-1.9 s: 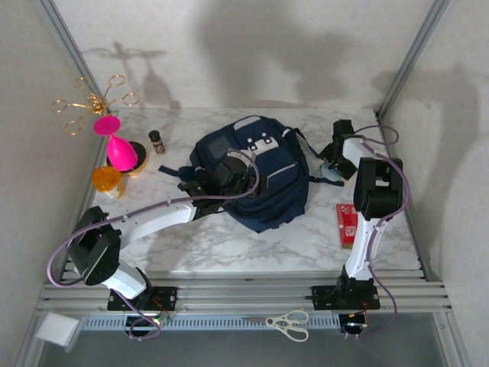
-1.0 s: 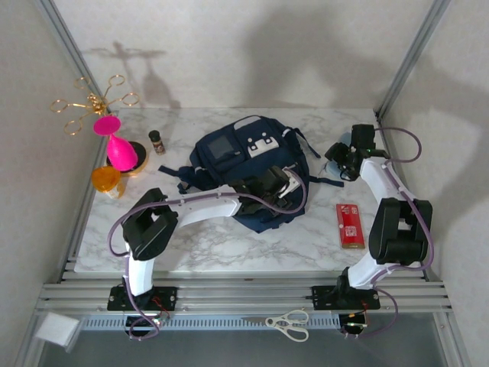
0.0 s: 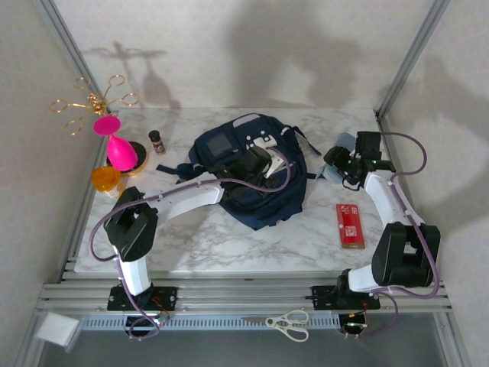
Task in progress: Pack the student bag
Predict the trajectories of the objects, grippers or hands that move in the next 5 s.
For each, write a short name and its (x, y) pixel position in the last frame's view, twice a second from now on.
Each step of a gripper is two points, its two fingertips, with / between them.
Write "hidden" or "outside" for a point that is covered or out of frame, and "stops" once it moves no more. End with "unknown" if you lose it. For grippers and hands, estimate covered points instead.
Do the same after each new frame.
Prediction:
navy blue backpack: (250, 170) (250, 170) (248, 166) (248, 163) (253, 169) (258, 173) (258, 173) (258, 173) (259, 172) (262, 170) (267, 165)
light blue pencil case: (338, 158) (338, 160) (338, 161) (325, 165) (293, 171) (274, 173) hidden hidden hidden hidden hidden
robot's left gripper: (269, 176)/(273, 180) (260, 179)/(271, 191) (263, 181)/(266, 184) (264, 156)/(265, 156) (271, 142)/(271, 143) (273, 144)/(273, 144) (275, 148)/(276, 148) (272, 143)/(272, 143) (291, 165)/(299, 165) (233, 157)/(244, 155) (226, 179)/(237, 175)
robot's right gripper: (329, 159)/(343, 171) (329, 160)/(342, 172) (328, 161)/(342, 173) (325, 166)/(338, 177) (277, 171)/(295, 179) (274, 176)/(285, 185) (263, 161)/(267, 168) (288, 158)/(294, 167) (314, 158)/(325, 168) (263, 202)/(277, 206) (278, 192)/(290, 196)

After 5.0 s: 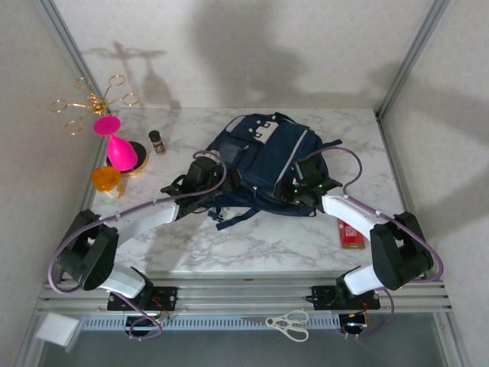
navy blue backpack: (267, 165) (266, 162) (266, 162) (266, 162) (266, 162) (264, 161) (263, 161) (259, 160) (253, 159) (247, 159) (244, 158)
robot's left gripper: (226, 179)/(237, 175) (230, 182)/(240, 177) (227, 180)/(236, 175) (228, 180)/(237, 176) (223, 175)/(231, 170) (225, 179)/(233, 173) (252, 190)/(255, 183) (236, 175)/(236, 175) (217, 171)/(218, 170) (227, 172)/(227, 172) (227, 172)/(227, 172)
robot's right gripper: (278, 192)/(291, 196) (251, 202)/(261, 203) (250, 197)/(258, 198) (253, 195)/(254, 195) (259, 194)/(259, 194) (266, 200)/(267, 200) (264, 198)/(265, 198) (267, 193)/(268, 193) (258, 198)/(259, 197) (243, 193)/(254, 191) (244, 196)/(252, 195)

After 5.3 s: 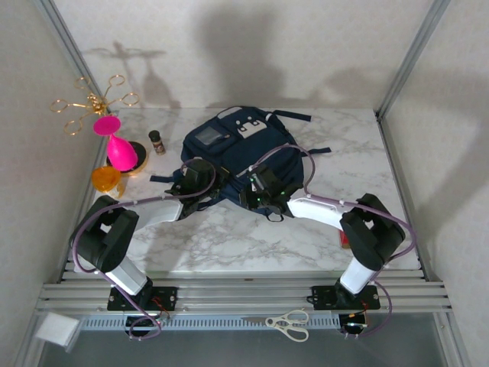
navy blue backpack: (244, 158) (244, 158) (242, 158) (239, 158) (239, 158) (236, 160) (227, 166) (223, 168) (223, 167) (222, 169) (219, 173)
robot's left gripper: (227, 173)/(227, 173) (227, 173)/(227, 173) (225, 169)/(225, 169) (215, 171)/(217, 167) (242, 195)/(246, 185) (243, 185)/(243, 184) (212, 189)/(212, 188) (204, 195)/(213, 184) (226, 198)/(230, 186) (223, 190)/(223, 190) (205, 197)/(205, 197)
robot's right gripper: (244, 198)/(251, 197) (245, 195)/(246, 195) (248, 190)/(249, 190) (256, 196)/(257, 196) (254, 195)/(255, 195) (258, 196)/(259, 196) (277, 187)/(277, 187) (253, 197)/(254, 197) (253, 198)/(253, 198) (259, 195)/(260, 195) (261, 186)/(261, 186)

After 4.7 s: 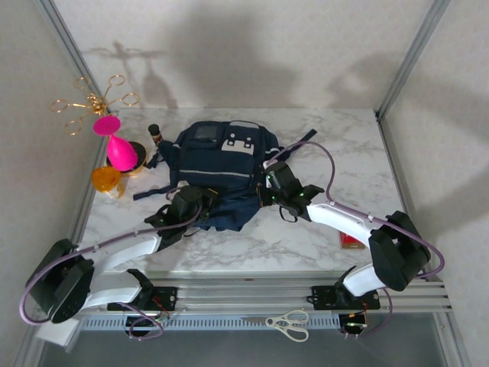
navy blue backpack: (220, 171) (218, 174) (216, 176) (217, 175) (217, 175) (217, 175) (219, 175) (227, 175) (236, 173) (246, 172) (250, 171)
robot's left gripper: (213, 194)/(214, 194) (203, 199)/(203, 198) (203, 199)/(203, 198) (201, 200)/(201, 199) (199, 201)/(204, 197) (191, 198)/(199, 193) (203, 194)/(211, 190) (219, 179)/(226, 176) (230, 183)/(241, 181) (246, 192)/(258, 193) (250, 193)/(260, 195)
robot's right gripper: (262, 190)/(263, 190) (262, 182)/(263, 182) (265, 175)/(265, 175) (274, 167)/(282, 167) (253, 173)/(264, 174) (237, 173)/(248, 176) (246, 171)/(246, 171) (264, 174)/(265, 174) (269, 172)/(269, 172) stops

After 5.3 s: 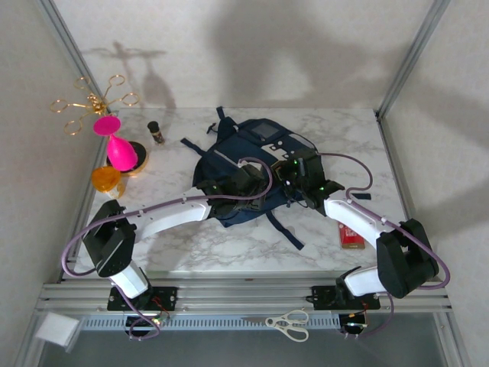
robot's left gripper: (254, 192)/(261, 194) (257, 190)/(264, 191) (259, 179)/(268, 179) (252, 186)/(261, 187) (253, 186)/(261, 187) (251, 189)/(260, 190) (247, 192)/(257, 192) (254, 189)/(262, 190) (252, 187)/(259, 188) (252, 182)/(259, 182) (257, 179)/(258, 179)

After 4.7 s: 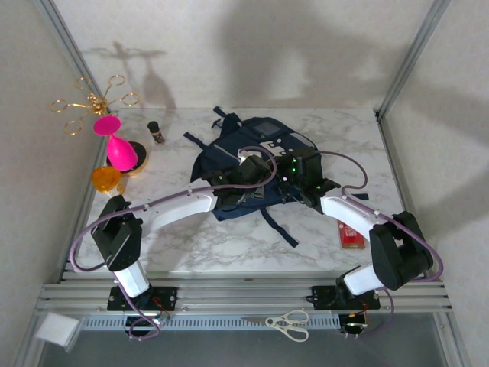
robot's left gripper: (253, 180)/(258, 181) (258, 179)/(258, 179) (241, 178)/(241, 178) (251, 185)/(256, 186) (253, 177)/(262, 179) (255, 175)/(260, 175) (259, 176)/(259, 176) (244, 173)/(244, 173) (261, 185)/(267, 184) (254, 183)/(265, 180) (247, 179)/(255, 177)
robot's right gripper: (267, 163)/(267, 164) (268, 163)/(269, 163) (270, 161)/(270, 161) (271, 158)/(271, 158) (270, 156)/(270, 156) (271, 154)/(271, 154) (271, 155)/(271, 155) (274, 155)/(275, 156) (267, 160)/(268, 160) (263, 163)/(263, 163) (260, 162)/(260, 163)

